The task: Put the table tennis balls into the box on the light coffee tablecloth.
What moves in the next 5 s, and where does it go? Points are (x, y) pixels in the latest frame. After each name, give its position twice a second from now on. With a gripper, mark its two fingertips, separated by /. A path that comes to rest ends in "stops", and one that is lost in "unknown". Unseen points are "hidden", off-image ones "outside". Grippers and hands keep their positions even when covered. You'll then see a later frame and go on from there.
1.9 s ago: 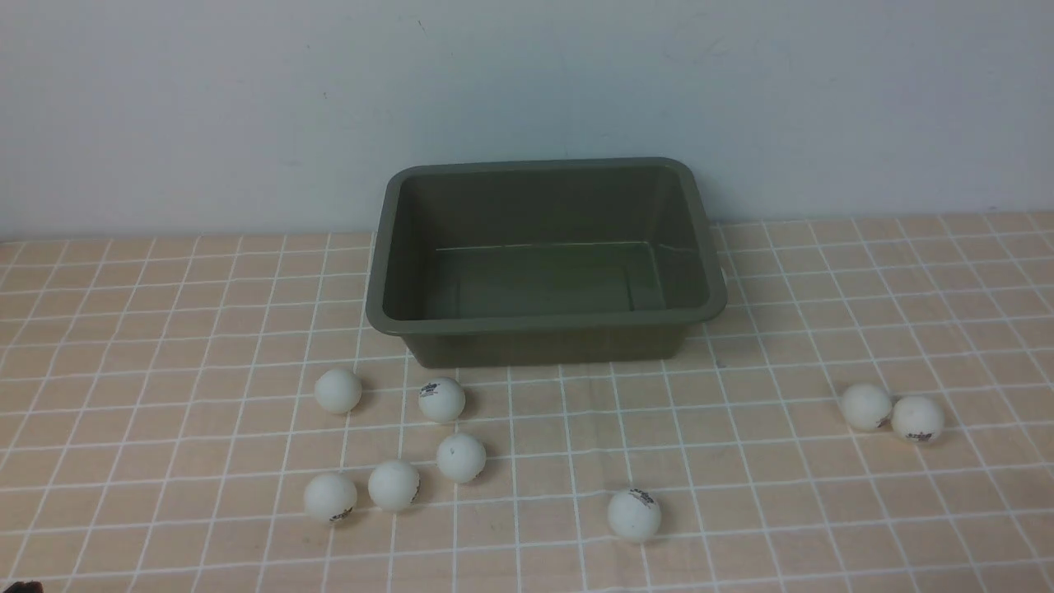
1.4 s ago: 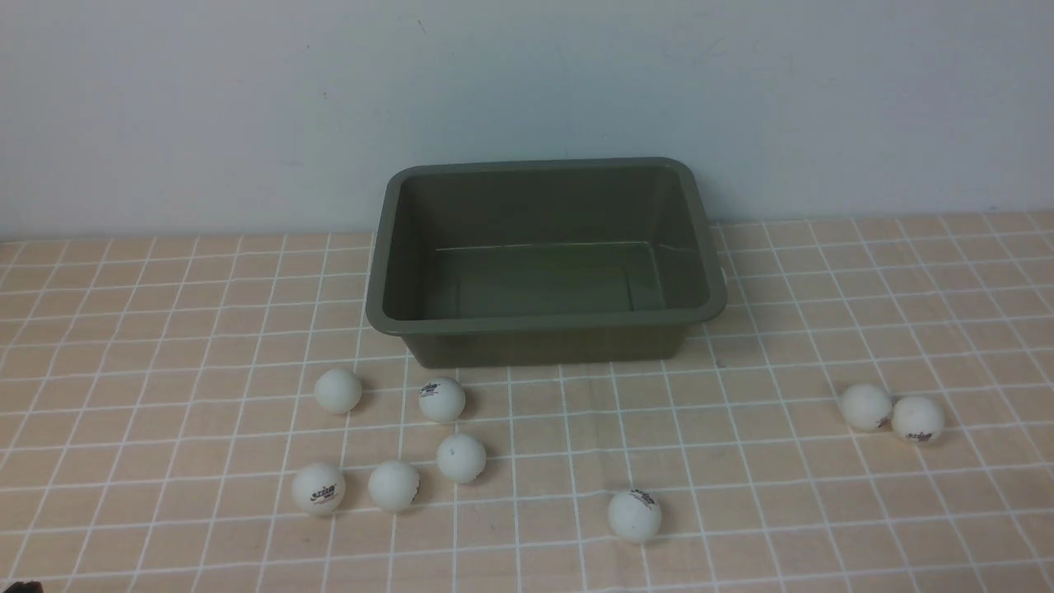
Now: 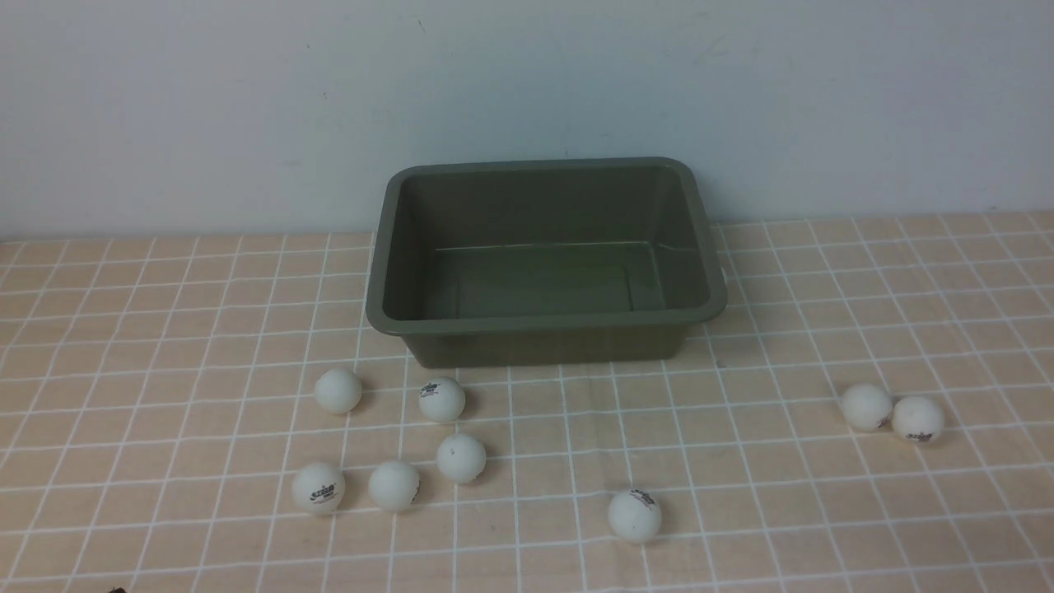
robot's left gripper: outside outside outside outside (319, 417)/(319, 417) (344, 240)/(344, 240) outside (159, 267)/(159, 267) (145, 318)/(145, 318) (191, 421)/(191, 421) (246, 418)/(246, 418)
robot's right gripper: outside outside (1020, 404)/(1020, 404) (989, 460)/(989, 460) (982, 416)/(982, 416) (986, 405)/(986, 404) (986, 401)/(986, 401) (988, 403)/(988, 403) (997, 358)/(997, 358) (955, 355)/(955, 355) (949, 369)/(957, 365)

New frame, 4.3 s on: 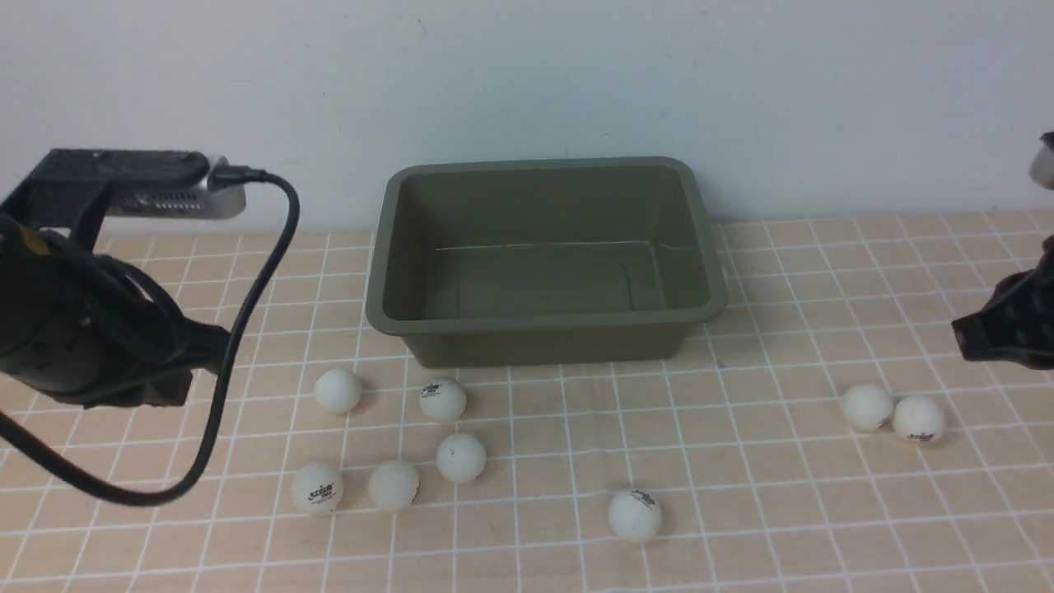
white table tennis ball: (917, 418) (917, 418) (917, 418) (917, 418) (917, 418) hidden hidden hidden (632, 236) (609, 250) (600, 271)
robot's left gripper: (175, 385)/(175, 385) (235, 420)/(235, 420) (246, 421)/(246, 421) (246, 421)/(246, 421) (246, 428)/(246, 428) (247, 428)/(247, 428) (247, 428)/(247, 428) (252, 428)/(252, 428) (252, 429)/(252, 429) (251, 437)/(251, 437) (250, 446)/(250, 446)
robot's right gripper: (972, 342)/(973, 342) (951, 362)/(953, 361) (953, 380)/(980, 363) (946, 408)/(991, 371) (924, 417)/(962, 382) (912, 438)/(947, 404) (913, 442)/(939, 418) (892, 311)/(922, 294) (615, 257)/(642, 236) (606, 258)/(636, 239) (664, 205)/(698, 179)

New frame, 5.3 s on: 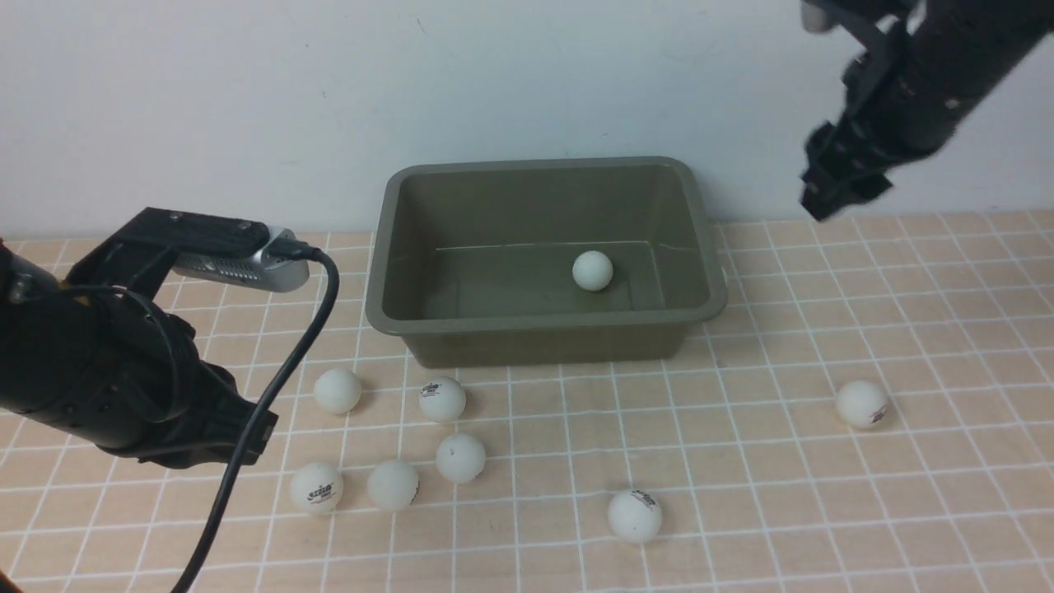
white table tennis ball: (591, 270) (567, 261) (549, 265) (546, 277) (556, 273) (564, 267) stops
white table tennis ball: (863, 404) (863, 404) (864, 403) (869, 399) (763, 240) (647, 285) (597, 320) (571, 325) (557, 325) (546, 326) (534, 326)
robot's right gripper: (820, 210)/(860, 182) (862, 335)/(903, 313) (835, 388)/(877, 369) (840, 421)/(875, 403) (756, 236)/(795, 229) (603, 280)/(638, 266) (599, 238)/(643, 217) (822, 197)/(869, 182) (790, 253)/(811, 224) (771, 279)/(778, 236) (737, 268)/(748, 227)

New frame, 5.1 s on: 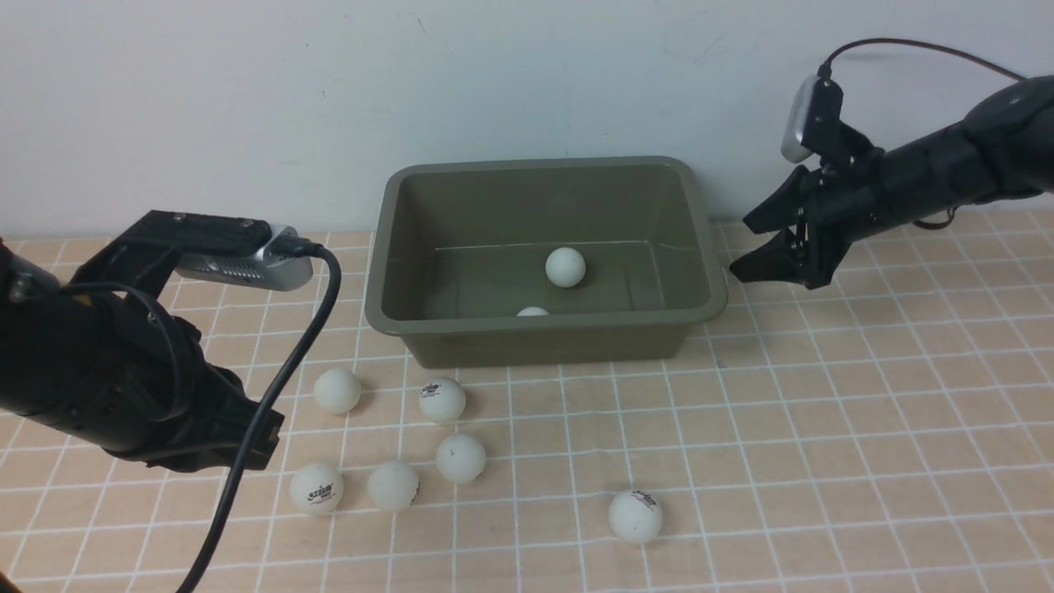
white table tennis ball: (532, 326) (507, 327) (485, 328) (487, 328) (499, 328) (509, 328) (509, 328) (501, 328) stops
white table tennis ball: hidden hidden hidden hidden hidden (738, 214) (597, 222) (587, 257) (585, 295) (573, 295) (565, 295)
robot's left gripper: (262, 451)/(262, 451) (261, 454)/(261, 454) (261, 455)/(261, 455) (261, 455)/(261, 455) (261, 455)/(261, 455) (261, 455)/(261, 455) (261, 457)/(261, 457) (259, 465)/(259, 465) (258, 474)/(258, 474) (257, 474)/(257, 474) (256, 482)/(256, 482)
robot's right gripper: (735, 269)/(746, 228) (714, 278)/(728, 239) (694, 271)/(711, 232) (688, 290)/(707, 256) (696, 286)/(710, 263) (758, 241)/(770, 222) (573, 235)/(588, 209) (573, 264)/(591, 241) (568, 271)/(595, 241) (613, 158)/(654, 133) (624, 280)/(681, 252)

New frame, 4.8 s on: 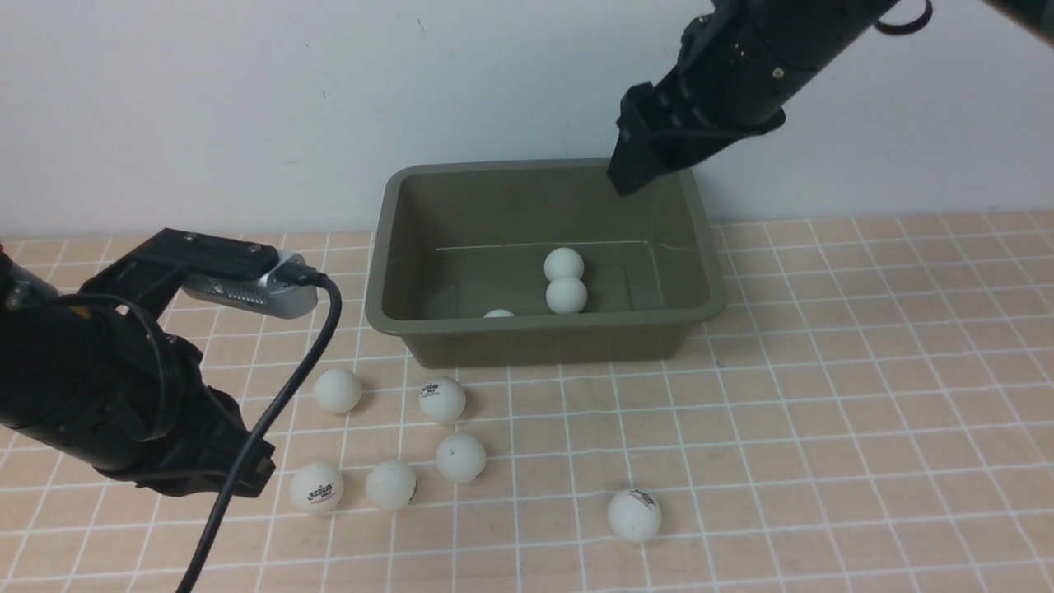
white table tennis ball: (634, 514) (634, 514) (634, 514) (634, 514) (606, 485) (557, 395) (605, 295) (616, 279) (605, 279) (599, 273) (597, 280)
robot's left gripper: (257, 478)/(257, 478) (255, 484)/(255, 484) (255, 484)/(255, 484) (256, 482)/(256, 482) (256, 480)/(256, 480) (256, 480)/(256, 480) (256, 480)/(256, 480) (257, 476)/(257, 476) (200, 412)/(201, 413) (242, 373)/(281, 378) (282, 333)/(344, 340)
robot's right gripper: (622, 175)/(678, 154) (660, 418)/(713, 390) (596, 483)/(649, 455) (609, 497)/(662, 468) (615, 519)/(654, 498) (540, 409)/(580, 389) (608, 216)/(646, 204) (599, 268)/(641, 253) (631, 183)/(681, 170) outside outside

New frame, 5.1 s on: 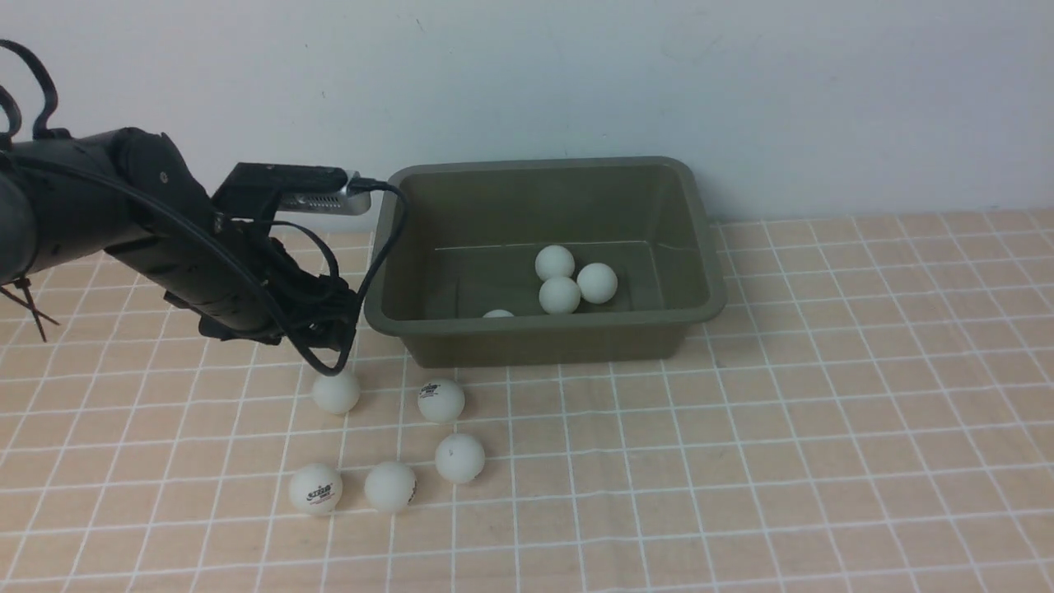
white table tennis ball: (336, 390) (334, 391) (337, 393) (337, 389) (434, 284) (483, 265) (492, 254) (510, 248) (528, 249) stops
white table tennis ball: (316, 488) (316, 488) (316, 488) (316, 488) (316, 488) (316, 488) (316, 488) (316, 488) (316, 488) (303, 487) (288, 486)
robot's left gripper: (288, 332)/(349, 339) (299, 377)/(357, 383) (328, 397)/(378, 406) (289, 387)/(331, 397) (432, 222)/(473, 234) (475, 251)/(515, 261) (430, 202)/(484, 221) (291, 137)/(362, 165) (245, 410)/(308, 445) (267, 448)/(328, 470) (292, 472)/(350, 491)

